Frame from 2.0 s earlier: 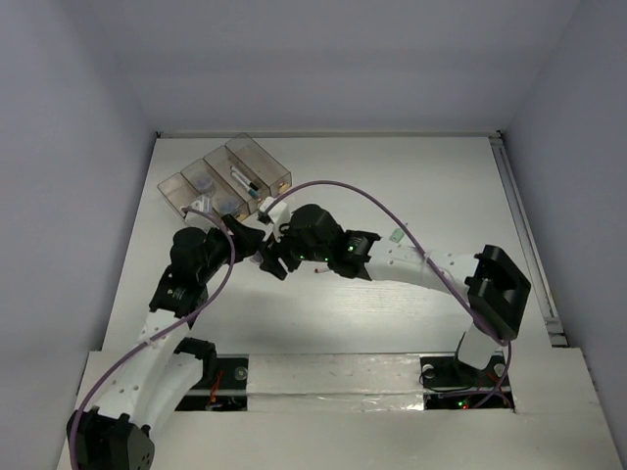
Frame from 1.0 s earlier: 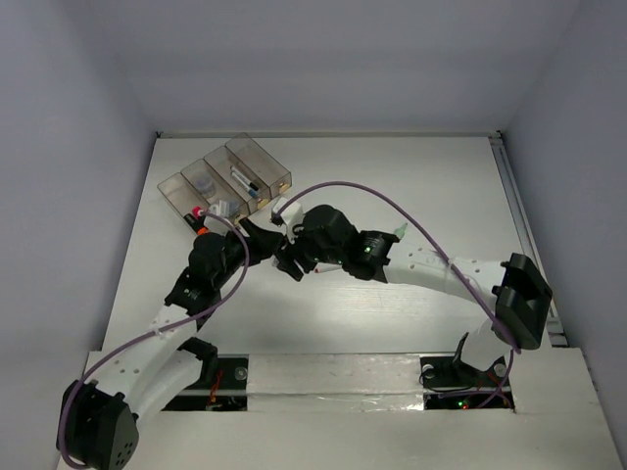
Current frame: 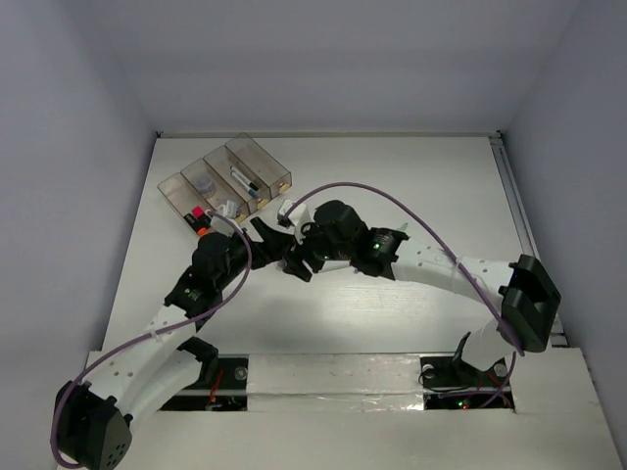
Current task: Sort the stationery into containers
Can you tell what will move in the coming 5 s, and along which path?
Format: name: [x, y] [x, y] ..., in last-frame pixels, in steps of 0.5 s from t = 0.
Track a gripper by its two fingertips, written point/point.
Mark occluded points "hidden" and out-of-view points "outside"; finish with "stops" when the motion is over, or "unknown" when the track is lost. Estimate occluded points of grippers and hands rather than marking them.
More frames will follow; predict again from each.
round clear tub of paper clips: [287, 260] [293, 260] [298, 259] [303, 252] [307, 245] [306, 240] [306, 234] [306, 237] [309, 247] [311, 255] hidden
robot's left gripper: [270, 244]/[294, 237] [275, 254]/[297, 249] [285, 253]/[298, 250] [291, 252]/[300, 249] [298, 239]/[302, 234] [299, 229]/[296, 225] [300, 232]/[296, 227] [301, 232]/[300, 225] [270, 213]/[290, 214] [292, 241]/[315, 244] [301, 247]/[326, 250]
robot's right gripper: [284, 265]/[295, 245] [290, 263]/[298, 242] [290, 268]/[297, 247] [289, 267]/[299, 241] [304, 254]/[321, 222] [301, 253]/[317, 221] [292, 247]/[306, 215] [293, 247]/[304, 223] [304, 265]/[312, 240] [307, 269]/[316, 246] [309, 270]/[318, 247]

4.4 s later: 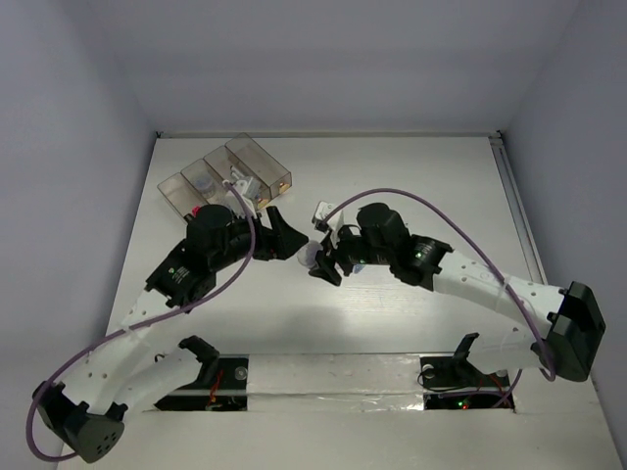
round clear tub of paper clips: [311, 255] hidden hidden hidden hidden [216, 189] [216, 191] [214, 190] [214, 190] hidden [214, 190]
robot's left gripper: [284, 235]/[306, 237] [299, 246]/[324, 249] [308, 245]/[326, 248] [303, 235]/[320, 237] [240, 175]/[259, 168] [202, 185]/[219, 176] [201, 184]/[218, 176] [198, 184]/[214, 175] [193, 175]/[223, 158] [217, 179]/[252, 175] [215, 212]/[251, 221]
robot's right gripper: [308, 272]/[316, 248] [308, 268]/[317, 245] [310, 268]/[320, 245] [316, 257]/[332, 230] [332, 265]/[353, 239] [333, 263]/[354, 240] [331, 264]/[352, 241] [330, 264]/[351, 241] [338, 255]/[347, 247] [330, 270]/[343, 256] [331, 269]/[342, 252]

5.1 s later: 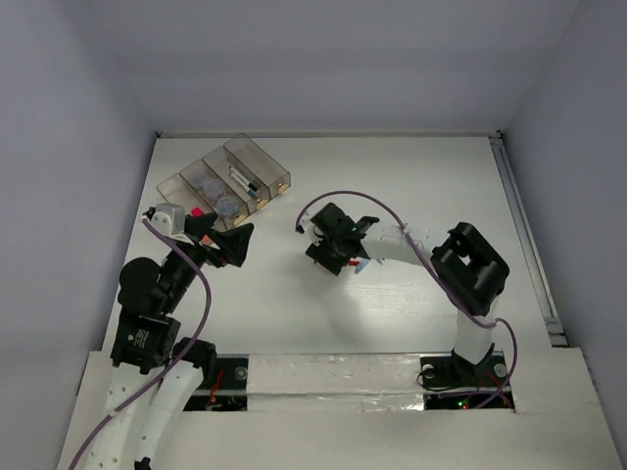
white marker with red cap: [336, 262] [299, 227] [262, 192] [239, 173] [243, 185] [246, 192] stops
robot's left gripper: [216, 212]/[252, 221] [210, 213]/[248, 220] [203, 216]/[242, 218] [206, 217]/[244, 220] [218, 216]/[254, 221] [273, 229]/[299, 236] [298, 239]/[325, 247] [299, 243]/[326, 252] [300, 245]/[328, 253] [301, 245]/[329, 254] [307, 247]/[335, 256]
robot's right gripper: [332, 267]/[342, 252] [314, 246]/[314, 246] [259, 175]/[259, 175] [235, 167]/[236, 167] [246, 177]/[265, 166] [372, 203]/[394, 204] [394, 225]/[420, 230] [395, 218]/[413, 223] [397, 221]/[406, 224] [400, 217]/[400, 217] [393, 211]/[405, 214]

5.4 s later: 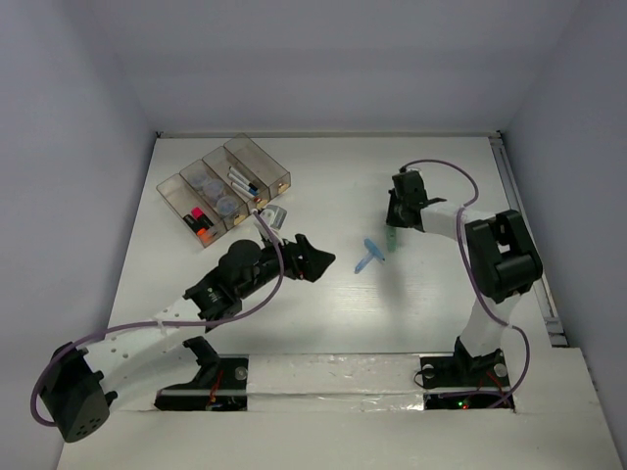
green translucent correction tape pen: [391, 234] [396, 222] [401, 211] [393, 210] [389, 210] [382, 210] [367, 217] [361, 245] [373, 254] [365, 252] [361, 238]
robot's left gripper: [306, 246]/[334, 255] [307, 246]/[335, 255] [344, 240]/[372, 255] [378, 220]/[400, 233] [389, 229]/[393, 231] [385, 229]/[389, 232] [360, 233]/[364, 235] [354, 257]/[357, 261] [360, 260]/[363, 265] [351, 258]/[354, 262] [348, 241]/[351, 243]
robot's right gripper: [392, 220]/[394, 220] [402, 207]/[402, 207] [404, 188]/[404, 188] [391, 192]/[391, 192] [395, 188]/[395, 188] [388, 186]/[388, 186] [363, 191]/[363, 191] [344, 232]/[350, 225] [340, 234]/[347, 223] [376, 216]/[394, 196] [375, 231]/[395, 213]

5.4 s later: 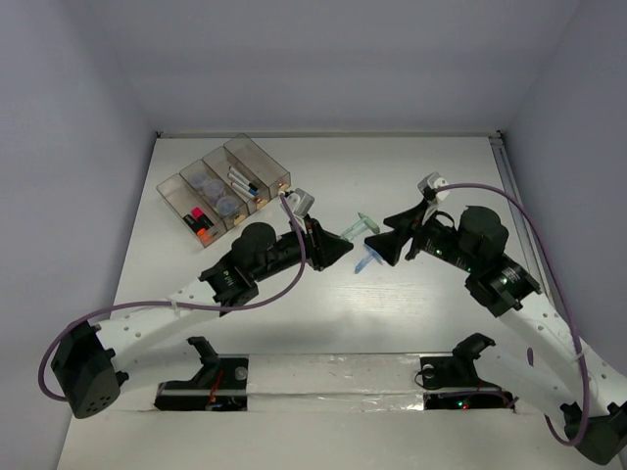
green translucent correction tape pen: [359, 228] [360, 229] [356, 229] [344, 233] [343, 241] [344, 246] [348, 240] [350, 240] [350, 239] [339, 228] [314, 197]
robot's left gripper: [349, 241]/[352, 243] [350, 242]/[353, 244] [347, 242]/[350, 245] [330, 243]/[332, 247] [328, 250]/[330, 255] [327, 254]/[328, 259] [336, 247]/[338, 252] [342, 246]/[343, 251] [348, 245]/[349, 250] [356, 253]/[357, 258] [342, 231]/[344, 235]
robot's right gripper: [364, 238]/[382, 221] [370, 228]/[377, 223] [371, 223]/[375, 220] [360, 227]/[362, 223] [360, 235]/[360, 231] [361, 243]/[360, 238] [360, 240]/[359, 236] [359, 243]/[358, 239] [358, 238]/[357, 233] [335, 234]/[335, 230] [340, 236]/[352, 216]

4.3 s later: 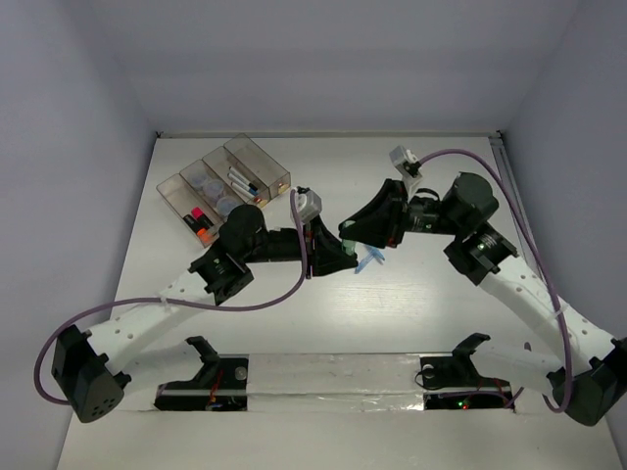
green translucent correction tape pen: [349, 240] [324, 209] [299, 179] [276, 168] [266, 172] stops
blue translucent correction tape pen: [369, 256] [369, 256] [369, 256] [369, 256] [369, 256] [369, 256] [369, 256] [369, 255] [369, 255] [361, 254] [346, 252]
robot's left gripper: [357, 254]/[358, 259] [348, 237]/[350, 241] [322, 207]/[325, 209] [272, 166]/[274, 164] [266, 175]/[268, 172] [257, 174]/[272, 158] [330, 166]/[340, 165] [332, 237]/[339, 237] [325, 243]/[332, 244] [319, 236]/[327, 237] [310, 232]/[321, 236]
robot's right gripper: [339, 235]/[339, 230] [338, 242]/[343, 224] [359, 227]/[377, 208] [368, 238]/[390, 225] [369, 238]/[392, 224] [371, 236]/[395, 225] [380, 256]/[383, 255] [381, 266]/[399, 266] [376, 257]/[391, 256] [375, 253]/[375, 253] [346, 246]/[347, 245]

